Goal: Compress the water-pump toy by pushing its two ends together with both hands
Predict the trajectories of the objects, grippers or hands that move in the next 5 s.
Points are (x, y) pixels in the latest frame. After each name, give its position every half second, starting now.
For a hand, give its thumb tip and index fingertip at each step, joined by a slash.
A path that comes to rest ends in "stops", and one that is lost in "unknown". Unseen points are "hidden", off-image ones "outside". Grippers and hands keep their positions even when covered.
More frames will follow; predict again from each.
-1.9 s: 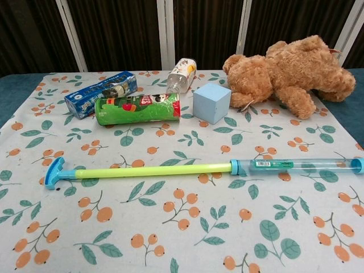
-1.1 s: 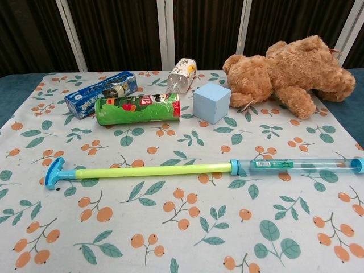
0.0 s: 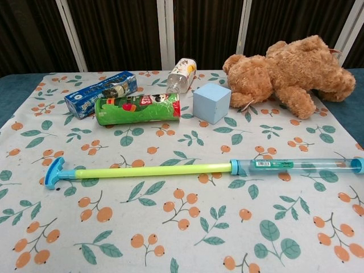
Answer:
blue and green water-pump toy: (209, 169) (209, 169) (209, 169) (209, 169) (209, 169) (209, 169) (210, 169) (210, 169) (215, 168) (221, 166) (219, 164)
left hand: outside outside (0, 145)/(14, 120) (63, 170)/(76, 148) (78, 170)/(87, 154) (77, 175)/(84, 160) (73, 177)/(79, 165) (71, 179)/(76, 168) (73, 175)/(78, 164) (75, 166)/(80, 155) (72, 162)/(77, 151)
right hand: outside outside outside outside outside outside outside outside outside (352, 157)/(331, 97) (356, 167)/(338, 122)

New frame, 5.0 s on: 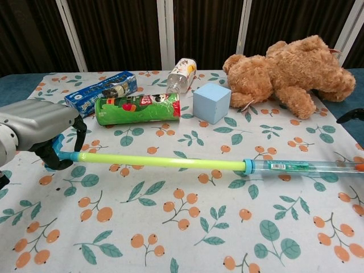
blue and green water-pump toy: (219, 164) (221, 163) (216, 163) (215, 163) (213, 164) (211, 162) (208, 158) (209, 156) (208, 156) (199, 158) (186, 157)
left hand: (72, 162)/(77, 151) (72, 159)/(77, 148) (68, 156)/(72, 146) (66, 156)/(71, 146) (65, 157)/(70, 146) (63, 157)/(68, 146) (63, 155)/(68, 145) (72, 158)/(77, 147) (80, 159)/(85, 148) (80, 159)/(86, 148) (78, 158)/(83, 146)
right hand: (356, 167)/(338, 122) (363, 174)/(353, 141) (363, 177)/(361, 154) (363, 178)/(358, 161) (363, 180)/(358, 166) (363, 180)/(360, 166) (357, 173)/(353, 159) (347, 168)/(342, 154) (334, 167)/(329, 151) (311, 171)/(306, 155) (289, 172)/(285, 156)

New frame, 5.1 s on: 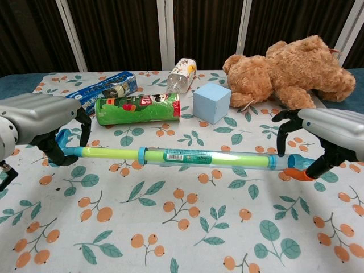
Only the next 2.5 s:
blue and green water-pump toy: (184, 157) (186, 159) (184, 160) (184, 177) (184, 181) (184, 181)
left hand: (77, 158)/(82, 146) (92, 163)/(97, 152) (101, 166)/(106, 154) (78, 162)/(98, 118) outside outside
right hand: (285, 172)/(281, 156) (277, 170)/(272, 154) (276, 170)/(271, 154) (301, 165)/(282, 120) outside outside

